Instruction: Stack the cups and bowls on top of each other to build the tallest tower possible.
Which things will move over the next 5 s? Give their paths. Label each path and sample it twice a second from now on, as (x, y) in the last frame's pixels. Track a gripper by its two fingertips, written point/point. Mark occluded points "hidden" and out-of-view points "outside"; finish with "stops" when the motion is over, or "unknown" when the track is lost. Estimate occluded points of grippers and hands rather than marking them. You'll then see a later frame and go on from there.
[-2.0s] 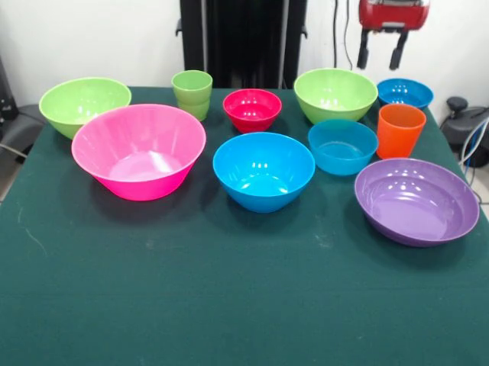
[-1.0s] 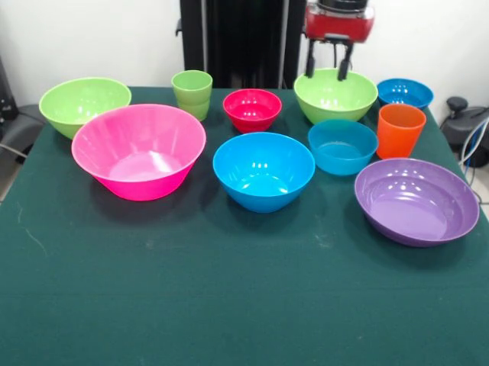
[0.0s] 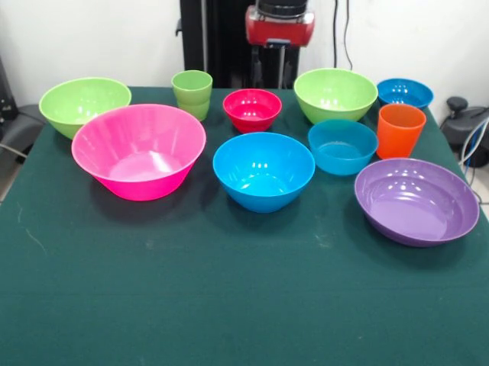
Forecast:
gripper: (288, 80)/(264, 79) (263, 104)/(239, 103) (250, 114)/(226, 113) (251, 120)/(227, 120) (254, 120)/(230, 121) (248, 116)/(223, 117) (243, 115)/(217, 116) (249, 120)/(224, 121) (247, 122)/(223, 124) (244, 114)/(218, 115) (255, 103)/(227, 104)

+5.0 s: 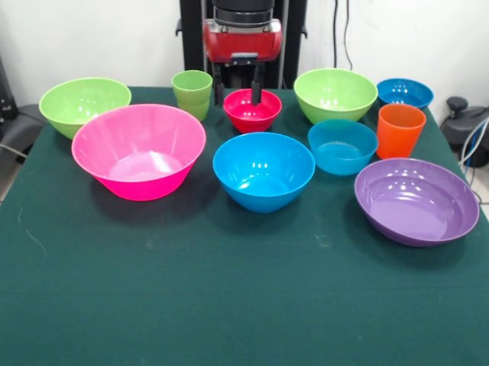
gripper: (255, 103)/(227, 104) (272, 103)/(245, 106) (283, 101)/(255, 105) (282, 92)/(253, 95) (306, 74)/(275, 78) (296, 81)/(263, 87) (202, 126)/(171, 131) (217, 126)/(188, 132) (256, 125)/(230, 132) (281, 128)/(258, 136) (267, 125)/(243, 132)

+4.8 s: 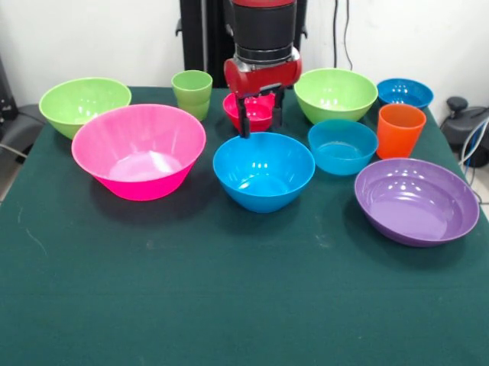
large pink bowl: (139, 151) (139, 151) (139, 151) (139, 151) (139, 151) (139, 151) (143, 151) (142, 153) (133, 155) (128, 158) (132, 159)
gripper: (275, 127)/(252, 134) (247, 120)/(221, 125) (232, 117)/(206, 121) (213, 118)/(188, 121) (215, 135)/(191, 139) (222, 153)/(199, 158) (220, 167)/(209, 170) (211, 166)/(203, 168) (200, 163)/(196, 164) (193, 160)/(193, 160) (199, 159)/(199, 159)

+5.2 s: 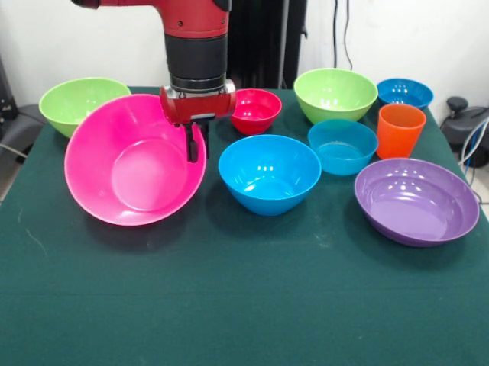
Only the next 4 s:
large pink bowl: (135, 159) (138, 159) (137, 157) (145, 151) (148, 147) (153, 143) (159, 132) (161, 119) (162, 111)
gripper: (202, 159)/(202, 159) (204, 157)/(204, 157) (200, 149)/(200, 149) (208, 138)/(208, 138) (209, 135)/(209, 135) (209, 127)/(209, 127) (215, 109)/(215, 109) (205, 86)/(205, 86) (202, 68)/(202, 68)

